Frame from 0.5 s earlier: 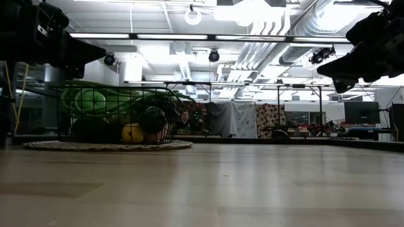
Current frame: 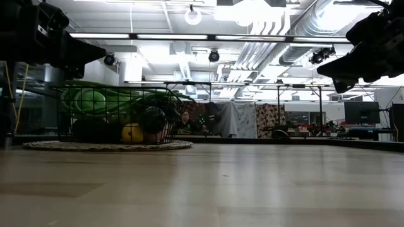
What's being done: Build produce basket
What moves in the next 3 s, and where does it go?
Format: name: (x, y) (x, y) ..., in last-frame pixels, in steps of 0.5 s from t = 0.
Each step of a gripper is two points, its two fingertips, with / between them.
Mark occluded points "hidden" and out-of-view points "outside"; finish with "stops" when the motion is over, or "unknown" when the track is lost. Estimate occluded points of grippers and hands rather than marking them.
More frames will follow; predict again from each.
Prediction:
robot's left gripper: (106, 53)/(106, 53) (97, 43)/(97, 43) (81, 34)/(80, 34) stops

